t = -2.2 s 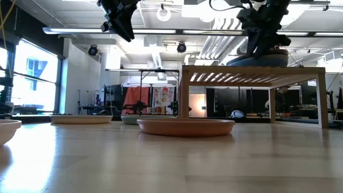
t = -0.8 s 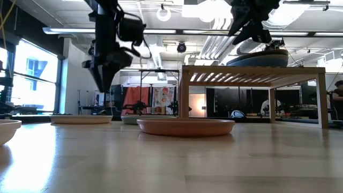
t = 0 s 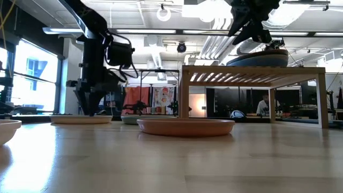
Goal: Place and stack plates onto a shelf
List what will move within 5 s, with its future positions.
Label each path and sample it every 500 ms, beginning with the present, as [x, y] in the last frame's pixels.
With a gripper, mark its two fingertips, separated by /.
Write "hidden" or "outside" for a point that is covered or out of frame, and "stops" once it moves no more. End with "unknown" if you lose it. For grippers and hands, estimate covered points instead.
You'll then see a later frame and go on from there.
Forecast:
beige plate: [81, 119] [81, 119] [74, 117] [96, 94] [125, 64] [145, 44] [156, 33] [157, 33] [160, 32] [165, 30] [168, 28]
robot's left gripper: [88, 114]/[92, 116] [79, 122]/[82, 124] [83, 121]/[83, 121] [100, 96]/[100, 96] [125, 61]/[125, 61] [139, 39]/[139, 39] [140, 35]/[140, 35] [140, 35]/[140, 35] [142, 34]/[142, 34] [149, 32]/[149, 32] [150, 31]/[150, 31]
robot's right gripper: [229, 38]/[232, 44] [229, 38]/[232, 44] [229, 38]/[232, 44] [229, 38]/[232, 44] [223, 39]/[227, 44] [206, 20]/[209, 26] outside/[203, 0] [195, 12]/[199, 16] [189, 23]/[193, 26] [187, 26]/[192, 30] [189, 28]/[190, 29]

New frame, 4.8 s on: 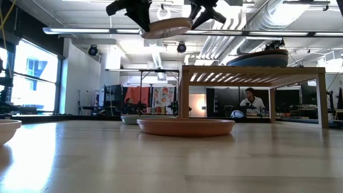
beige plate: [166, 28] [170, 28] [174, 29] [179, 36] [187, 51] [189, 62] [192, 63] [191, 64] [190, 64] [193, 65] [198, 66]
robot's left gripper: [149, 32]/[149, 32] [154, 29]/[154, 29] [156, 28]/[154, 29] [156, 28]/[153, 30] [155, 29]/[153, 30] [155, 29]/[153, 30] [155, 29]/[153, 30] [155, 28]/[153, 30] [155, 28]/[153, 30] [155, 29]/[153, 30] [154, 31]/[152, 32]
robot's right gripper: [188, 27]/[191, 30] [193, 31]/[193, 31] [195, 32]/[195, 32] [199, 35]/[199, 35] [209, 48]/[209, 48] [209, 60]/[209, 60] [213, 61]/[213, 61] [217, 57]/[217, 57] [215, 56]/[215, 56] [214, 64]/[214, 64] [222, 66]/[222, 66]

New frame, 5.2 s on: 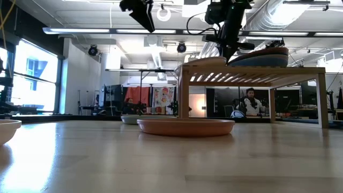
beige plate: [200, 66] [200, 66] [199, 70] [199, 70] [199, 70] [199, 70] [199, 70] [202, 70] [205, 69] stops
blue plate: [258, 62] [258, 62] [258, 62] [260, 62] [262, 62] [264, 62] stops
reddish-brown plate: [259, 56] [259, 56] [259, 56] [262, 56] [264, 56] [265, 56] stops
robot's left gripper: [154, 31]/[152, 32] [154, 31]/[153, 32] [154, 31]/[153, 32] [154, 31]/[153, 32] [154, 31]/[153, 32] [154, 31]/[153, 32] [154, 32]/[153, 32] [154, 32]/[153, 32] [154, 32]/[153, 32] [153, 32]/[152, 33] [136, 55]/[136, 55]
robot's right gripper: [222, 67]/[222, 67] [223, 67]/[223, 68] [221, 64]/[224, 64] [220, 62]/[223, 63] [226, 63]/[230, 64] [229, 64]/[233, 64] [213, 65]/[217, 66] [220, 68]/[223, 69] [224, 69]/[228, 69] [224, 66]/[228, 66] [210, 43]/[213, 44]

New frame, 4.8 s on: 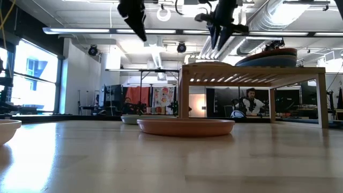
pale green plate: [150, 120] [150, 120] [150, 120] [150, 120] [148, 119] [143, 118] [137, 116] [143, 90] [149, 63] [155, 41] [156, 39]
robot's left gripper: [146, 41]/[145, 41] [129, 72]/[128, 73] [124, 94]/[121, 95] [130, 104]/[126, 106] [132, 117]/[129, 120] [131, 123]/[128, 126] [128, 120]/[128, 120] [124, 91]/[124, 91] [126, 51]/[126, 51] [123, 48]/[123, 48] [124, 46]/[124, 46]
robot's right gripper: [214, 51]/[218, 52] [210, 40]/[213, 42] [219, 40]/[221, 42] [219, 41]/[221, 43] [221, 41]/[223, 43] [221, 41]/[223, 43] [221, 41]/[223, 43] [218, 41]/[220, 43] [201, 33]/[205, 36] [191, 31]/[196, 35] [188, 31]/[194, 34]

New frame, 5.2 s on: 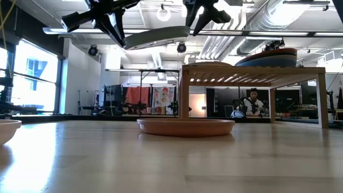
pale green plate: [156, 38] [158, 38] [160, 38] [160, 39] [164, 42] [176, 48] [196, 47] [206, 54] [206, 58] [206, 61] [207, 64]
robot's left gripper: [125, 46]/[125, 46] [127, 45]/[127, 45] [129, 44]/[128, 45] [129, 46]/[125, 47] [133, 43]/[128, 46] [135, 39]/[133, 42] [133, 47]/[132, 50] [133, 51]/[132, 53] [134, 51]/[135, 53] [137, 50]/[137, 52] [137, 50]/[137, 52]
robot's right gripper: [187, 31]/[193, 35] [187, 37]/[188, 37] [188, 37]/[188, 37] [188, 37]/[188, 37] [192, 42]/[192, 42] [198, 47]/[198, 47] [215, 47]/[215, 47] [223, 55]/[223, 55] [224, 58]/[224, 58] [224, 64]/[224, 64] [222, 64]/[222, 64]

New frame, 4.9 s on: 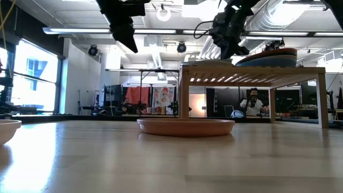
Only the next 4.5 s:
robot's left gripper: [137, 50]/[137, 52] [137, 50]/[137, 52] [136, 50]/[137, 52] [137, 50]/[138, 52] [139, 49]/[140, 51] [152, 35]/[155, 35] stops

